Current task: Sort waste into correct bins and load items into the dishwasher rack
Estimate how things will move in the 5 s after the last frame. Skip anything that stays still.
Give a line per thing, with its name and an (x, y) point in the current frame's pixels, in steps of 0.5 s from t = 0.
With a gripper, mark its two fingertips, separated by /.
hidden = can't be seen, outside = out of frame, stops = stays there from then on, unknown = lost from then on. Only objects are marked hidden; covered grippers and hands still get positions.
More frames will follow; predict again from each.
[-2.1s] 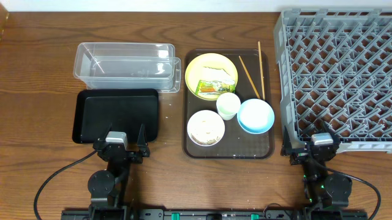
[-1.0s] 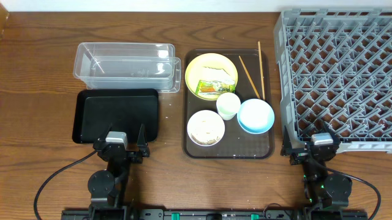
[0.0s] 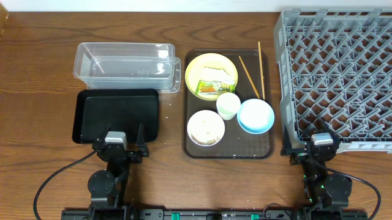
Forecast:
green and yellow snack wrapper: (215, 87) (215, 87) (215, 87) (215, 87) (215, 87) (215, 87) (212, 83) (200, 61) (187, 39) (149, 46) (140, 63)
robot's left gripper: (112, 125)/(142, 126) (113, 125)/(142, 126) (118, 84)/(149, 87) (172, 46)/(199, 53) (200, 64)/(222, 72) (193, 76)/(216, 81) (198, 83)/(217, 88) (207, 85)/(208, 85) (190, 50)/(191, 50) (129, 44)/(130, 44) (112, 56)/(131, 51)
robot's right gripper: (286, 127)/(321, 122) (288, 126)/(323, 121) (297, 106)/(337, 99) (293, 92)/(329, 84) (289, 99)/(324, 93) stops

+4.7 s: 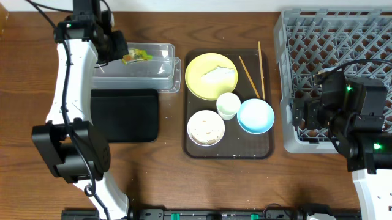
green and yellow snack wrapper: (137, 56) (141, 68) (141, 68) (141, 68) (141, 68) (141, 68) (141, 69) hidden hidden hidden (138, 65)
crumpled white napkin: (218, 75) (218, 75) (218, 75) (220, 74) (221, 72) (198, 40) (158, 52) (149, 65) (149, 71) hidden (149, 71)
robot's left gripper: (120, 52)/(121, 52) (131, 46)/(151, 44) (194, 61)/(212, 67) (207, 70)/(219, 77) (213, 73)/(213, 73) (188, 42)/(189, 43) (142, 58)/(143, 58) (133, 66)/(149, 65) (142, 80)/(159, 80) (205, 113)/(218, 118) (219, 133)/(229, 140)
robot's right gripper: (290, 101)/(325, 95) (290, 101)/(325, 96) (290, 105)/(324, 99) (290, 107)/(324, 102) (289, 108)/(324, 103) (289, 108)/(324, 103) (289, 108)/(324, 103) (289, 108)/(324, 103) (287, 108)/(321, 102) stops

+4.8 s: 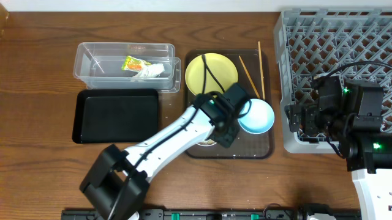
white bowl: (206, 128) (206, 128) (205, 126) (187, 116) (133, 100) (129, 104) (127, 105) (123, 105) (123, 105) (123, 103) (153, 105)
leftover rice: (206, 130) hidden hidden hidden (131, 104) (124, 112) (125, 124) stops
robot's left gripper: (217, 133)/(228, 139) (219, 136)/(224, 139) (219, 139)/(220, 139) (208, 117)/(208, 117) (141, 96)/(142, 96) (132, 97)/(132, 97) (119, 98)/(119, 97) (115, 95)/(115, 95) (115, 95)/(115, 95) (115, 95)/(114, 94) (159, 103)/(160, 103)

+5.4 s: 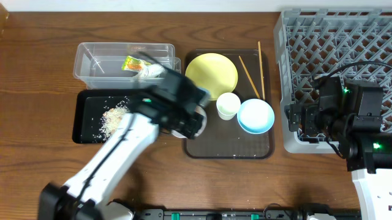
white bowl: (187, 121) (200, 133) (204, 135) stops
white cup: (228, 106) (228, 106) (228, 106) (228, 106) (224, 106) (211, 84) (213, 84) (219, 79) (225, 74) (263, 79) (307, 105)
robot's left gripper: (202, 127)/(202, 128) (213, 141)/(218, 144) (216, 127)/(226, 134) (208, 96)/(223, 103) (215, 101)/(216, 102) (202, 83)/(203, 83) (207, 84)/(207, 84) (207, 85)/(207, 84) (207, 85)/(207, 84) (198, 77)/(200, 76) (184, 83)/(188, 82)
robot's right gripper: (286, 108)/(319, 104) (286, 108)/(319, 104) (286, 108)/(319, 104) (286, 108)/(319, 104) (286, 107)/(319, 102) (261, 81)/(282, 73) (225, 90)/(231, 74) (213, 97)/(216, 82) (212, 93)/(216, 81) (260, 85)/(272, 87) (303, 109)/(323, 115)

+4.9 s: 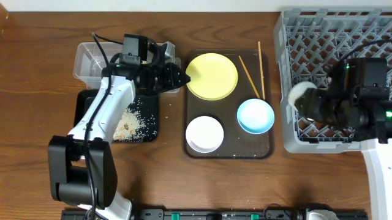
white cup: (304, 99) (315, 129) (316, 128) (316, 126) (311, 127) stops
robot's left gripper: (186, 80)/(190, 79) (179, 85)/(184, 84) (179, 86)/(184, 85) (179, 86)/(184, 85) (179, 87)/(184, 85) (173, 88)/(178, 87) (164, 91)/(170, 90) (159, 91)/(170, 90) (155, 91)/(173, 90) (152, 91)/(176, 89) (151, 91)/(177, 89)
robot's right gripper: (298, 102)/(317, 108) (308, 127)/(328, 132) (310, 125)/(330, 129) (308, 124)/(328, 128) (301, 123)/(332, 130) (281, 80)/(310, 84) (251, 99)/(276, 98) (258, 103)/(275, 102) (261, 112)/(272, 111) (265, 111)/(273, 110) (267, 109)/(278, 108)

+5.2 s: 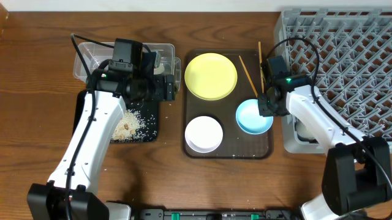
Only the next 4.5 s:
light blue bowl: (254, 117) (254, 117) (253, 117) (266, 94) (316, 36) (339, 19) (333, 25) (323, 27) (314, 31) (310, 39)
robot's right gripper: (268, 109)/(277, 109) (270, 115)/(275, 114) (271, 119)/(272, 119) (276, 103)/(276, 103) (357, 40)/(357, 40) (349, 18)/(349, 18) (352, 30)/(352, 30) (333, 26)/(333, 26) (325, 32)/(325, 32) (316, 37)/(321, 36)

